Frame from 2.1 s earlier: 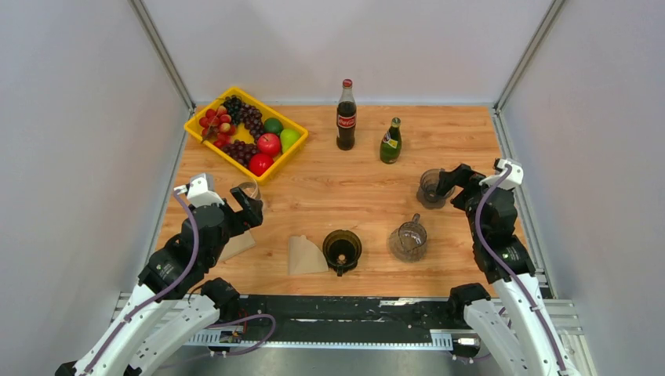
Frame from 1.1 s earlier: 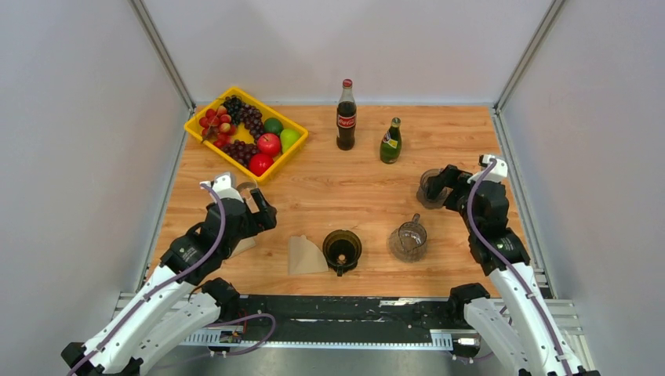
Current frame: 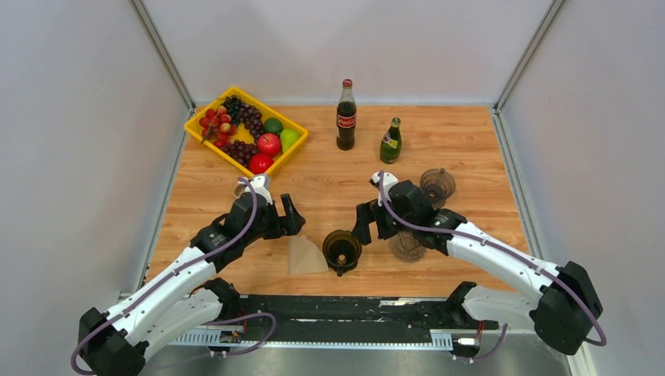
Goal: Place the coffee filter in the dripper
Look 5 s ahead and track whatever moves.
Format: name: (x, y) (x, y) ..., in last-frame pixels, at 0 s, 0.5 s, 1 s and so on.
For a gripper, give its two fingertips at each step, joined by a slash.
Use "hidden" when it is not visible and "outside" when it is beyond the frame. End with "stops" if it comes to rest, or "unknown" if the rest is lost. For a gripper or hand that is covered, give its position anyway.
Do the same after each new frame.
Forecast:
dark translucent coffee dripper: (342, 250) (342, 250) (344, 245) (342, 238) (325, 222) (317, 217) (309, 209) (286, 191) (252, 173) (241, 171) (242, 177)
robot's left gripper: (278, 224)/(304, 220) (281, 225)/(307, 222) (282, 225)/(307, 222) (286, 224)/(310, 223) (267, 210)/(292, 207) (287, 213)/(307, 212) (301, 212)/(301, 212) (273, 184)/(273, 184) (230, 173)/(230, 173) (225, 173)/(225, 173) (227, 179)/(227, 179)
robot's right gripper: (352, 234)/(376, 223) (350, 245)/(359, 240) (354, 237)/(355, 237) (352, 229)/(354, 229) (332, 208)/(333, 208) (327, 207)/(328, 207) (321, 207)/(335, 203) (346, 189)/(378, 184) (361, 205)/(392, 199) stops

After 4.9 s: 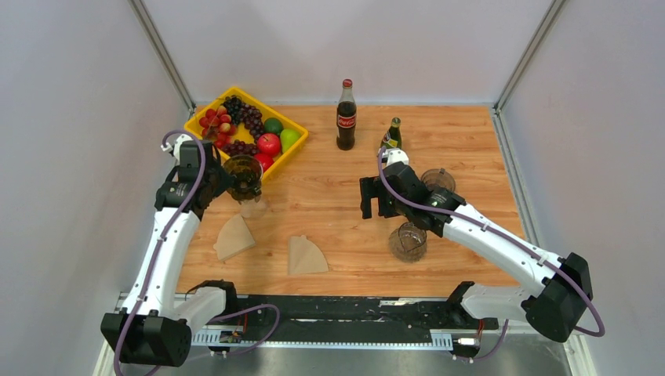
robot's left gripper: (227, 178)/(227, 178) (224, 182)/(228, 179) (212, 191)/(234, 171) (217, 195)/(241, 177) (232, 227)/(256, 213) (249, 245)/(271, 232) (272, 255)/(293, 246) (286, 261)/(291, 259) (291, 261)/(294, 260) stops
robot's right gripper: (363, 206)/(394, 201) (363, 206)/(394, 201) (364, 208)/(395, 201) (360, 209)/(390, 202) (337, 224)/(362, 217) (318, 242)/(338, 238) (312, 252)/(326, 250) (306, 252)/(317, 250) (302, 258)/(312, 257) (296, 259)/(305, 258) (302, 253)/(311, 250)

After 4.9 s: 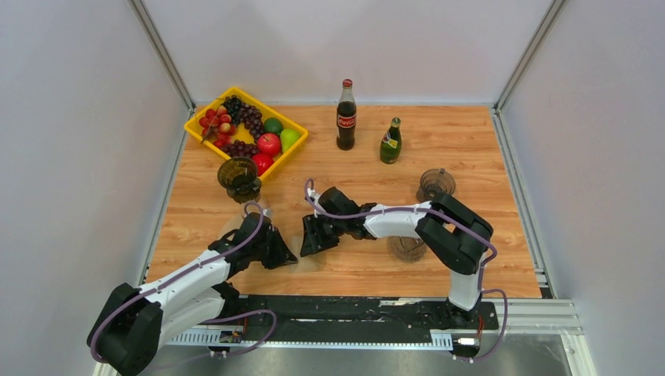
brown paper coffee filter: (301, 254) (303, 255) (305, 256) (313, 249) (331, 233) (339, 235) (337, 248) (336, 250) (335, 250) (333, 240) (330, 226)
robot's left gripper: (294, 260)/(296, 260) (294, 260)/(296, 260) (294, 260)/(296, 259) (288, 259)/(303, 252) (288, 213)/(306, 211) (308, 218)/(328, 221) (315, 227)/(337, 233) (317, 230)/(338, 237) (322, 235)/(336, 241) (323, 231)/(324, 232) (318, 217)/(318, 217)
robot's right gripper: (301, 254)/(311, 251) (305, 257)/(312, 254) (311, 255)/(315, 254) (316, 246)/(316, 246) (342, 224)/(342, 224) (342, 232)/(342, 231) (343, 243)/(343, 243) (342, 242)/(342, 241) (343, 240)/(342, 239) (345, 242)/(345, 241) (350, 243)/(347, 235)

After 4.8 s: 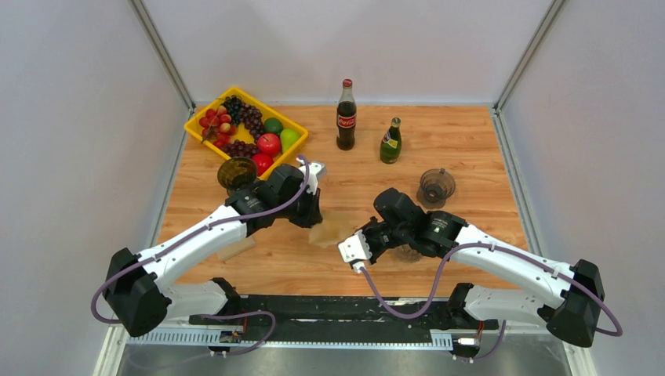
brown paper coffee filter: (332, 230) (325, 219) (318, 208) (316, 202) (317, 202) (319, 202) (319, 200) (316, 197) (306, 189) (284, 171) (260, 159)
robot's left gripper: (321, 219)/(321, 219) (306, 206)/(306, 206) (309, 197)/(309, 197) (312, 195)/(312, 195) (317, 192)/(317, 192) (314, 191)/(314, 191) (308, 191)/(308, 191) (305, 192)/(305, 192) (305, 192)/(305, 192) (293, 174)/(293, 174) (238, 152)/(238, 152)
robot's right gripper: (348, 244)/(347, 241) (342, 220)/(353, 185) (337, 177)/(365, 177) (320, 188)/(346, 191) (320, 195)/(346, 197) (325, 200)/(350, 202) (332, 200)/(358, 199) (329, 201)/(356, 198) (329, 185)/(357, 178) (371, 172)/(402, 172) (375, 178)/(405, 178)

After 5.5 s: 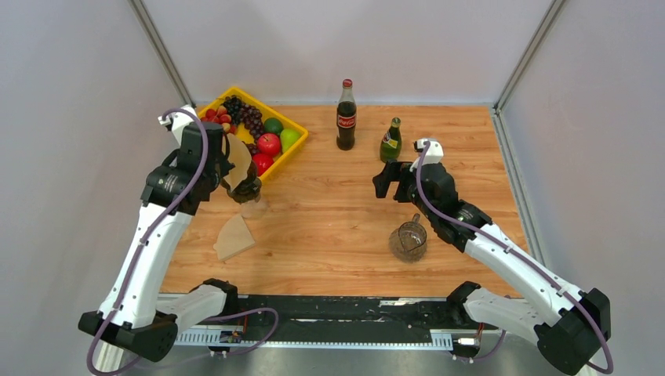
robot's left gripper: (218, 161)/(218, 161) (223, 175)/(223, 175) (225, 172)/(225, 172) (231, 170)/(231, 170) (223, 176)/(226, 175) (210, 171)/(230, 160) (217, 149)/(237, 138) (229, 168)/(238, 163) (232, 173)/(239, 169) (235, 179)/(243, 176) (232, 178)/(249, 173)

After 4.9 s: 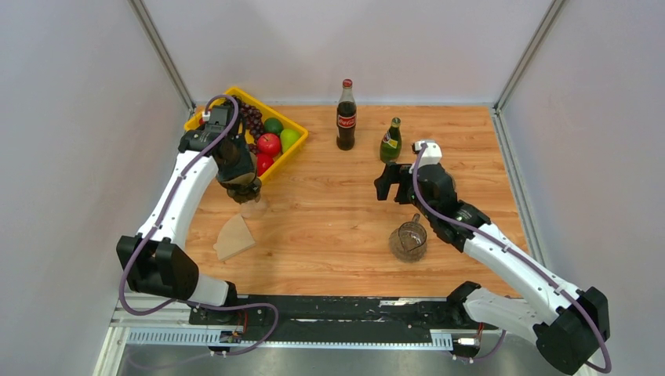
robot's left gripper: (232, 178)/(248, 173) (230, 180)/(251, 174) (228, 179)/(252, 172) (229, 178)/(250, 172) (234, 177)/(247, 174) (238, 181)/(249, 178) (238, 183)/(250, 180) (238, 180)/(250, 177) (234, 171)/(246, 167) (218, 152)/(249, 142) (244, 147)/(274, 144)

